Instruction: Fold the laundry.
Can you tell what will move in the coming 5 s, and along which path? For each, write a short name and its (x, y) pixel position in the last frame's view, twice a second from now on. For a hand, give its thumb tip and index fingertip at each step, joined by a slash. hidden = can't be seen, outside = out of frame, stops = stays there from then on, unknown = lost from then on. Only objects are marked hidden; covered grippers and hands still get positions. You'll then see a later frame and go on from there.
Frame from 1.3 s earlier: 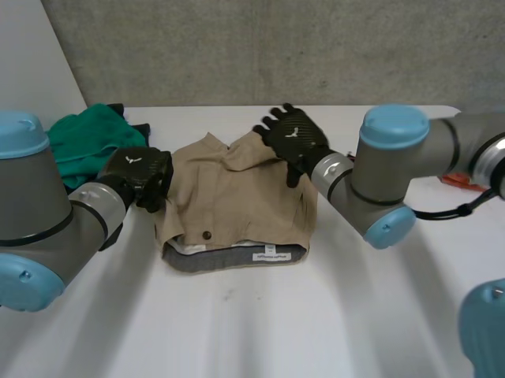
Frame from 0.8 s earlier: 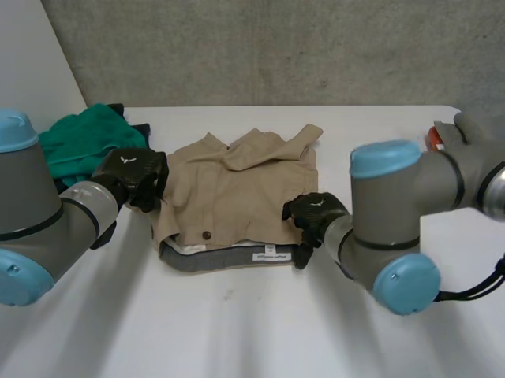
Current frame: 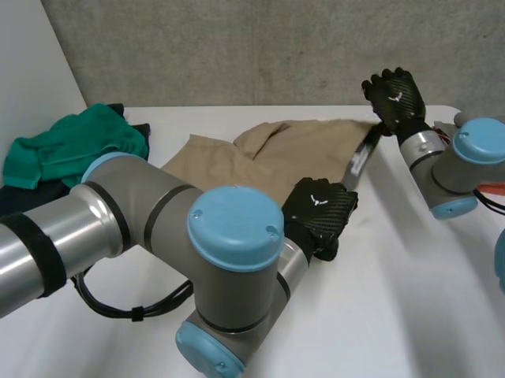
khaki shorts: (264, 175) (261, 175) (258, 175) (257, 171) (258, 174) (259, 176) (257, 150) (268, 194) (278, 238) (283, 264) (279, 264)
left black-gloved robot hand: (331, 257)/(344, 227) (254, 244)/(275, 208) (177, 230)/(207, 189) (145, 181)/(165, 150) (156, 134)/(164, 117) (177, 134)/(188, 118) (182, 143)/(193, 126) (189, 174)/(204, 152) (196, 205)/(216, 178) (192, 228)/(218, 198) (172, 241)/(203, 210)
right black-gloved robot hand: (379, 131)/(365, 85) (343, 167)/(328, 122) (308, 204)/(290, 160) (329, 196)/(311, 160) (366, 165)/(349, 137) (363, 148)/(346, 120) (348, 139)/(335, 109) (367, 197)/(345, 168) (386, 256)/(356, 228) (397, 291)/(362, 264) (396, 291)/(361, 263)

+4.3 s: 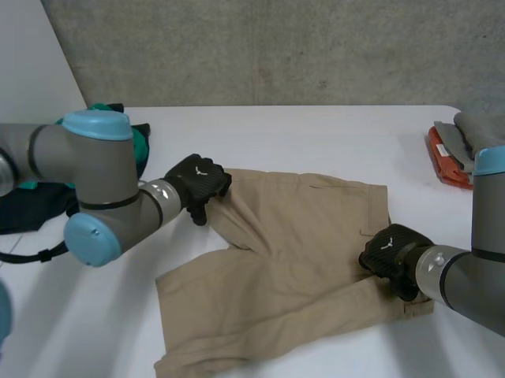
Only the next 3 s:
left black-gloved robot hand: (200, 223)/(223, 194) (180, 236)/(209, 205) (166, 271)/(199, 235) (178, 373)/(213, 329) (196, 376)/(230, 371) (194, 376)/(233, 346) (204, 376)/(235, 344)
right black-gloved robot hand: (397, 291)/(363, 264) (396, 291)/(362, 263) (396, 284)/(362, 257) (403, 271)/(374, 249) (433, 318)/(391, 296) (409, 274)/(384, 251) (412, 266)/(391, 246)

